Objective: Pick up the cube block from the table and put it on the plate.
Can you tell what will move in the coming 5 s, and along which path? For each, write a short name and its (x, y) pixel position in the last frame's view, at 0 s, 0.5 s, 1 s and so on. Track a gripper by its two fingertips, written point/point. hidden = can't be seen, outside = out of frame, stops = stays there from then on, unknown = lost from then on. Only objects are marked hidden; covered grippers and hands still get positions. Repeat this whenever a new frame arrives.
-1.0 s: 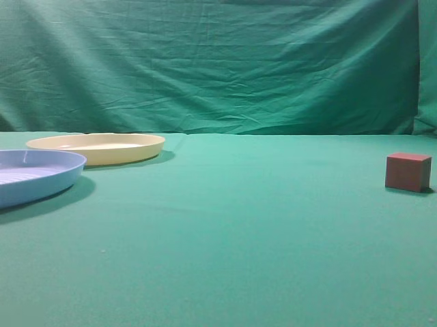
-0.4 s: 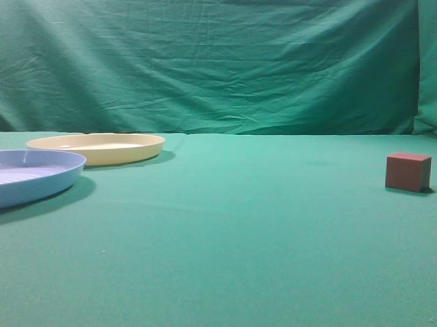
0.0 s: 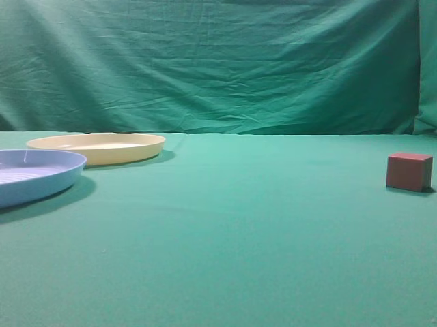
red-brown cube block: (408, 172) (408, 172) (408, 172) (408, 172) (408, 172) (316, 149) (195, 119) (108, 120) (108, 142) stops
robot's right gripper: outside outside outside (417, 93)/(435, 90) (373, 163)/(419, 153) (374, 165)/(391, 161) (191, 46)/(206, 47) (99, 118)/(114, 117) (85, 124)/(127, 118) (179, 1)/(179, 1) outside

